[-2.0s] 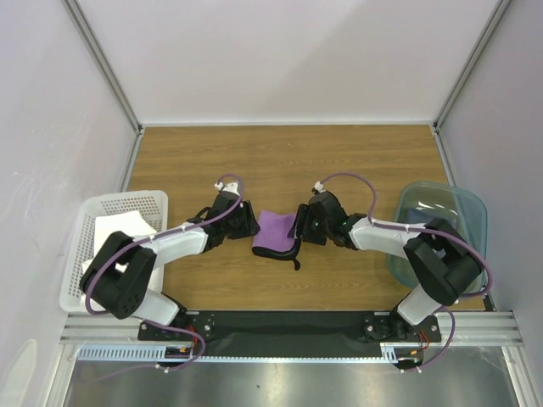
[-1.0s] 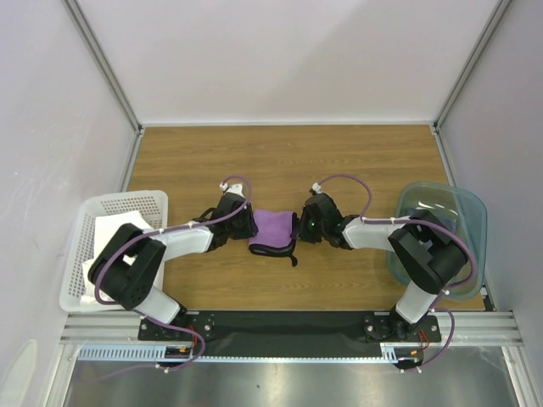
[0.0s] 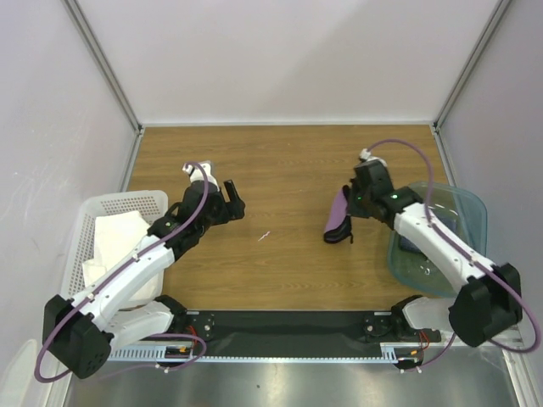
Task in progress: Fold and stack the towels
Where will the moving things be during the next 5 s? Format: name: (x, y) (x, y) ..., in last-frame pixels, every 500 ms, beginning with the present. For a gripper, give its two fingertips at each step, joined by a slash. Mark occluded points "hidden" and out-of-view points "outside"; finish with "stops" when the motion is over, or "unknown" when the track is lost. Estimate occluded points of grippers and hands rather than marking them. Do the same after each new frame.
purple towel with black trim: (339, 217) (381, 223) (406, 221) (420, 218) (418, 225) (420, 228) (427, 235) (428, 237) (428, 236) (430, 235) (434, 234)
robot's left gripper: (219, 209)/(243, 204) (231, 211)/(254, 208) (230, 209)/(254, 205) (226, 210)/(251, 206) (226, 210)/(251, 206) (223, 210)/(248, 205) (223, 211)/(248, 207) (218, 211)/(244, 206) (184, 207)/(208, 191) (125, 233)/(136, 203) (125, 249)/(132, 219)
robot's right gripper: (349, 210)/(349, 210) (393, 215)/(393, 215) (431, 197)/(431, 197) (435, 210)/(435, 210) (430, 217)/(430, 217) (438, 222)/(438, 222) (427, 200)/(461, 204) (418, 222)/(441, 234) (422, 199)/(448, 216) (386, 172)/(415, 183) (353, 207)/(377, 219)

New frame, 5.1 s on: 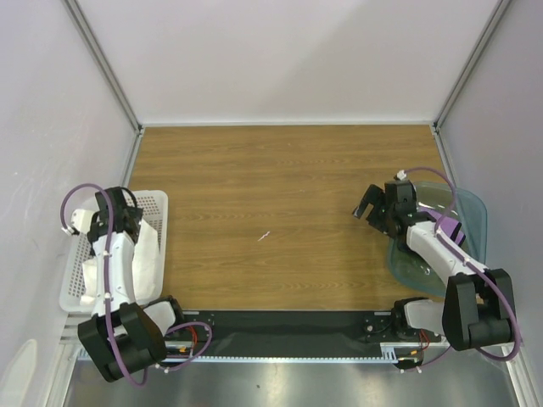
purple towel with black trim: (434, 234) (447, 237) stops
white towel: (120, 258) (120, 258) (119, 258) (116, 258) (119, 248) (163, 161) (268, 185) (287, 213) stops
translucent teal bin: (438, 240) (461, 242) stops
robot's left gripper: (127, 251)/(133, 222) (132, 263)/(135, 233) (134, 266)/(139, 240) (129, 257)/(130, 254) (109, 217)/(109, 217) (147, 116)/(147, 116) (267, 154)/(267, 154) (273, 216)/(299, 219) (234, 213)/(254, 207) (233, 220)/(246, 215) (241, 217)/(244, 216)
robot's right gripper: (355, 212)/(378, 226) (371, 225)/(394, 242) (363, 197)/(388, 209) (360, 189)/(386, 202) (360, 182)/(386, 194) (372, 162)/(396, 175) (369, 169)/(394, 180) (367, 183)/(393, 194) (322, 181)/(348, 185) (263, 178)/(286, 176) (254, 190)/(273, 190)

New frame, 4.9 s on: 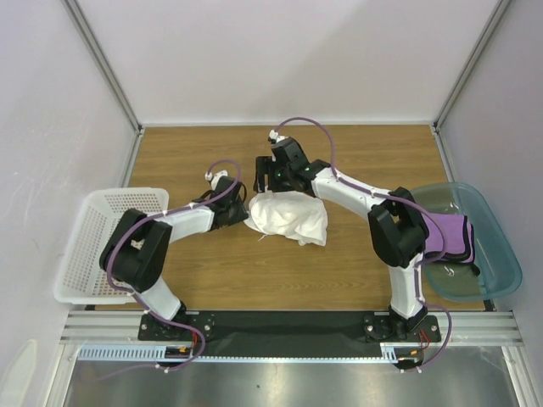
white towel: (289, 215) (281, 199) (272, 183) (268, 164) (272, 142) (275, 130) (280, 157) (288, 199) (288, 201) (288, 210) (290, 223)
robot's left gripper: (239, 218)/(246, 215) (241, 215)/(241, 215) (214, 194)/(214, 194) (159, 149)/(159, 149) (145, 80)/(145, 80) (157, 75)/(157, 75) (175, 160)/(175, 160) (193, 206)/(193, 206) (182, 216)/(182, 216) (179, 234)/(179, 234) (173, 241)/(184, 232)
robot's right gripper: (256, 188)/(276, 187) (252, 195)/(259, 195) (280, 156)/(280, 156) (368, 109)/(368, 109) (382, 82)/(382, 82) (385, 68)/(385, 68) (385, 159)/(385, 159) (378, 211)/(378, 211) (377, 225)/(377, 225) (383, 242)/(383, 242) (377, 246)/(394, 260)

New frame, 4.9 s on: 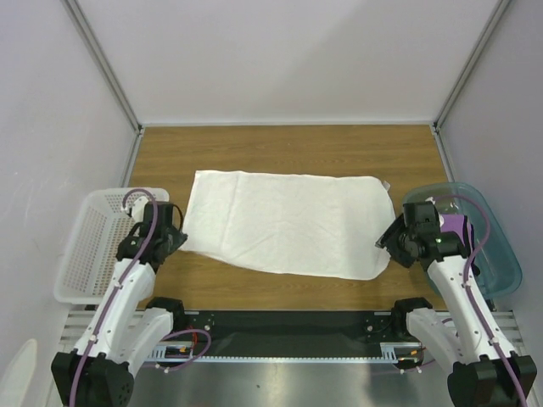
robot's left gripper: (174, 242)/(180, 236) (194, 214)/(209, 204) (210, 184)/(225, 176) (207, 187)/(217, 180) (203, 186)/(212, 179) (202, 186)/(211, 179) stops
robot's right gripper: (378, 245)/(391, 256) (365, 222)/(383, 236) (357, 189)/(376, 201) (360, 173)/(377, 184) (371, 169)/(385, 178) (380, 183)/(380, 183) (384, 174)/(394, 178) (381, 176)/(393, 180) (383, 185)/(390, 188) (394, 186)/(394, 186) (386, 178)/(398, 181)

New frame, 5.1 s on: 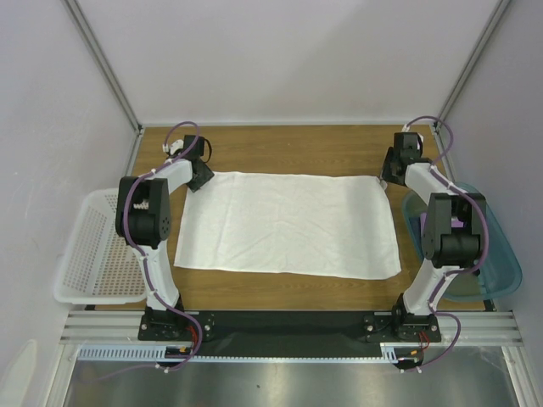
robot's left gripper: (198, 187)/(207, 180) (198, 187)/(207, 180) (198, 187)/(206, 180) (197, 187)/(205, 180) (196, 187)/(205, 180) (196, 185)/(205, 178) (189, 172)/(202, 165) (185, 225)/(201, 217) (176, 267)/(193, 252) (176, 270)/(187, 255) (175, 268)/(182, 258)
robot's right gripper: (387, 178)/(399, 181) (382, 184)/(391, 186) (377, 182)/(389, 185) (382, 184)/(385, 185) (394, 182)/(394, 182) (389, 181)/(398, 183) (361, 161)/(380, 163) (317, 170)/(338, 173) (318, 189)/(338, 191) (318, 189)/(338, 192) (321, 190)/(342, 193)

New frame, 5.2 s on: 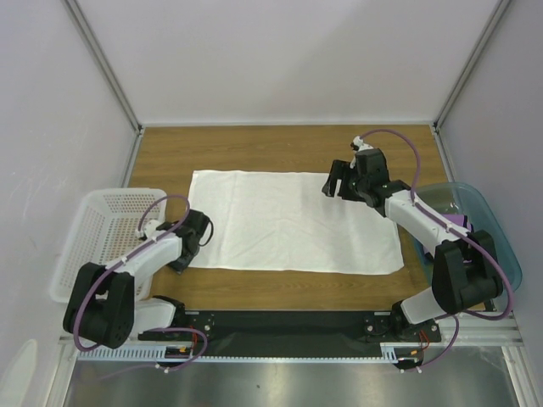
white towel: (290, 222) (290, 222) (291, 222) (298, 222) (309, 222) (321, 223) (330, 225) (330, 226) (309, 221) (299, 222) (297, 223)
robot's left gripper: (174, 267)/(180, 259) (178, 259)/(178, 259) (187, 245)/(187, 245) (223, 228)/(223, 228) (270, 230)/(270, 230) (318, 228)/(318, 228) (342, 245)/(342, 245) (291, 246)/(291, 246) (264, 228)/(264, 228) (257, 194)/(257, 194) (267, 181)/(267, 181)
robot's right gripper: (324, 190)/(344, 193) (330, 187)/(351, 191) (318, 195)/(336, 198) (315, 212)/(333, 216) (324, 210)/(340, 216) (357, 206)/(373, 216) (359, 223)/(373, 232) (349, 232)/(360, 238) (324, 235)/(334, 239) (282, 244)/(290, 247) (269, 230)/(278, 233)

